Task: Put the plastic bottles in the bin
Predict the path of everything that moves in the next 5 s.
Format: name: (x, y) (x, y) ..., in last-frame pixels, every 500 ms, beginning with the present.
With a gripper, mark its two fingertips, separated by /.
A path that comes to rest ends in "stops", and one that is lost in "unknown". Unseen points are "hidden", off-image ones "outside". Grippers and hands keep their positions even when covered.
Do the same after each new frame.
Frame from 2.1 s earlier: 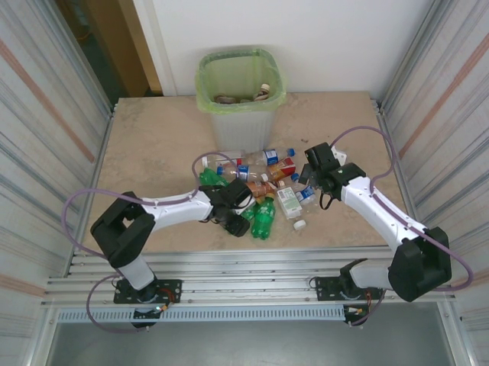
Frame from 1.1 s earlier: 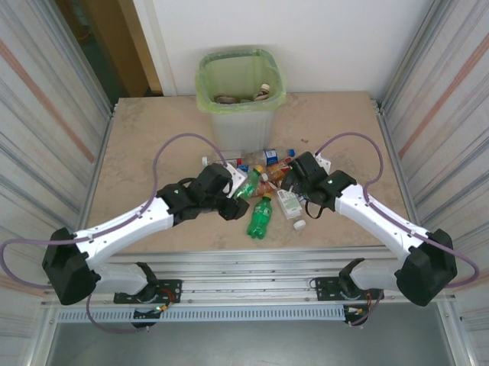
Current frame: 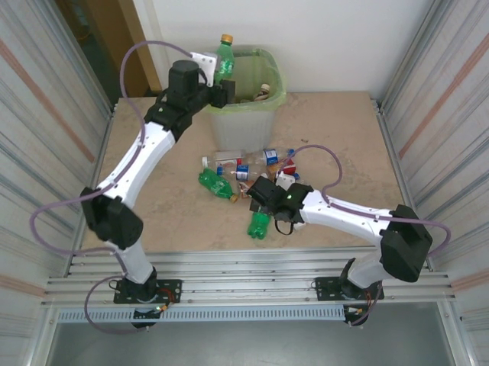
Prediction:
green soda bottle: (222, 67) (228, 58) (227, 60) (226, 62) (235, 99) stops
robot's left gripper: (214, 79)/(231, 83) (218, 70)/(233, 74) (211, 70)/(227, 73) (213, 72)/(229, 75) (215, 74)/(236, 81) (205, 72)/(233, 81) (186, 78)/(217, 86) (158, 112)/(191, 115) (144, 145)/(175, 142) (139, 148)/(170, 143) (138, 149)/(169, 144)
robot's right gripper: (260, 202)/(287, 208) (256, 202)/(283, 208) (255, 201)/(282, 208) (255, 202)/(282, 208) (252, 204)/(279, 210) (253, 211)/(280, 216) (250, 215)/(277, 220) (249, 219)/(274, 222) (252, 220)/(272, 223) (255, 220)/(270, 222) (257, 213)/(272, 215)

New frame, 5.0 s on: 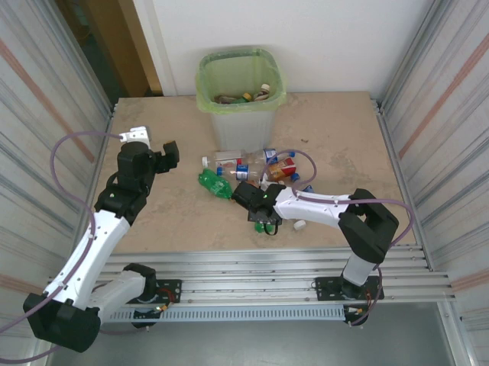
green soda bottle: (265, 211) (278, 170) (288, 121) (270, 79) (245, 72) (236, 87) (228, 100) stops
robot's left gripper: (138, 149)/(169, 144) (140, 150)/(170, 144) (143, 151)/(172, 145) (149, 152)/(177, 146) (153, 154)/(181, 147) (158, 155)/(185, 148) (165, 158)/(190, 150) (179, 174)/(203, 166) (191, 185)/(214, 177) (198, 187)/(221, 178) (205, 185)/(229, 178)
robot's right gripper: (257, 213)/(272, 214) (267, 175)/(284, 176) (280, 118)/(296, 121) (258, 78)/(274, 80) (233, 75)/(248, 74) (225, 78)/(245, 76) (227, 75)/(250, 71) (252, 69)/(283, 65) (298, 125)/(329, 127) (315, 154)/(345, 161) (316, 159)/(345, 168)

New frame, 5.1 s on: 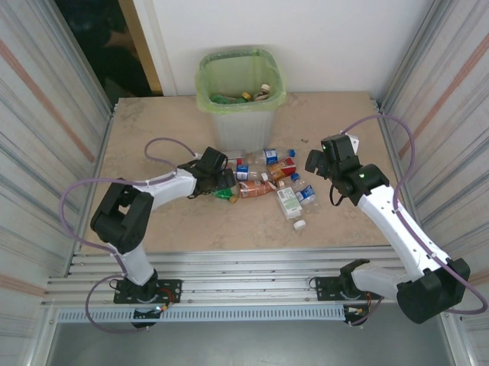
green soda bottle: (216, 187) (208, 192) (203, 191) (201, 188) (195, 181) (191, 152) (195, 117) (209, 89) (222, 61) (226, 74) (230, 88)
robot's left gripper: (204, 186)/(228, 180) (198, 190)/(223, 186) (191, 194)/(216, 190) (194, 191)/(211, 189) (188, 189)/(205, 186) (174, 158)/(193, 156) (186, 99)/(206, 103) (204, 52)/(223, 61) (213, 54)/(230, 63) (213, 60)/(233, 72) (211, 60)/(233, 71)
robot's right gripper: (316, 159)/(345, 168) (315, 159)/(344, 169) (314, 160)/(342, 169) (313, 160)/(341, 170) (313, 160)/(341, 170) (313, 166)/(341, 175) (311, 169)/(339, 179) (306, 171)/(333, 180) (300, 174)/(328, 183) stops

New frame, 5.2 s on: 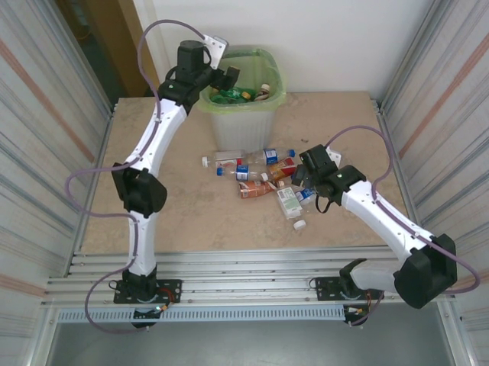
clear bottle with blue label: (305, 194) (305, 194) (305, 194) (305, 194) (308, 191) (311, 184) (312, 181) (314, 182) (314, 171) (296, 156) (279, 140)
robot's left gripper: (208, 56)/(232, 69) (188, 55)/(219, 67) (173, 118)/(202, 123) (169, 141)/(197, 143) (168, 141)/(196, 143) (167, 142)/(196, 143) (167, 142)/(195, 143) (166, 142)/(194, 142) (171, 142)/(198, 141) (206, 123)/(229, 126) (259, 120)/(273, 126)
robot's right gripper: (302, 176)/(330, 185) (299, 183)/(326, 190) (302, 191)/(329, 197) (300, 196)/(326, 200) (301, 196)/(327, 201) (301, 193)/(326, 197) (300, 189)/(326, 188) (305, 189)/(322, 187) (309, 185)/(324, 185) (288, 163)/(302, 160) (267, 159)/(280, 153)

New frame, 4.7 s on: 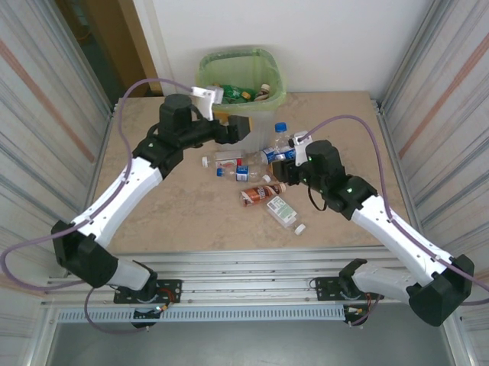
clear bottle with blue label: (284, 151) (275, 133) (265, 115) (253, 75) (252, 59) (251, 74) (246, 90) (244, 96) stops
robot's left gripper: (230, 116)/(251, 121) (263, 123)/(275, 127) (265, 120)/(270, 122) (237, 55)/(243, 56) (235, 41)/(241, 40) (235, 56)/(241, 55) (234, 62)/(247, 60) (222, 58)/(240, 56) (199, 67)/(222, 68) (172, 109)/(200, 111) (161, 123)/(189, 120)
robot's right gripper: (276, 162)/(290, 157) (264, 156)/(277, 150) (259, 155)/(283, 144) (291, 154)/(322, 146) (312, 157)/(342, 159) (306, 166)/(336, 169) (296, 176)/(325, 180) (290, 180)/(320, 182) (285, 196)/(314, 195) (280, 216)/(308, 212) (277, 221)/(303, 213)

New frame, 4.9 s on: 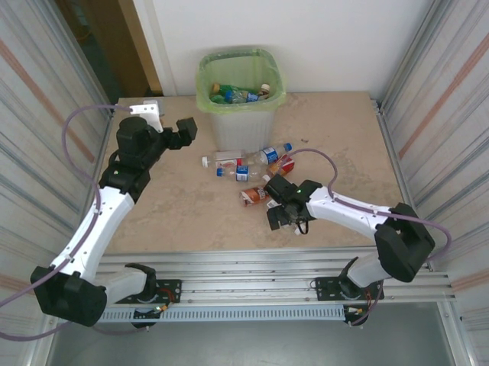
square clear bottle with white cap: (283, 213) (283, 213) (283, 213) (286, 211) (288, 209) (283, 184) (277, 158) (271, 148) (265, 141) (251, 115) (235, 70)
robot's left gripper: (163, 121)/(191, 119) (157, 124)/(184, 121) (157, 125)/(184, 122) (158, 126)/(185, 122) (159, 127)/(185, 122) (171, 124)/(195, 122) (223, 117)/(242, 123) (251, 124)/(264, 132) (259, 130)/(264, 133) (247, 113)/(253, 116) (219, 59)/(227, 59)
robot's right gripper: (277, 221)/(303, 213) (277, 218)/(302, 210) (275, 219)/(298, 211) (277, 218)/(294, 213) (281, 215)/(298, 211) (283, 190)/(302, 187) (270, 165)/(288, 161) (257, 151)/(276, 144) (254, 147)/(273, 140) (253, 149)/(284, 138) (270, 151)/(301, 145)

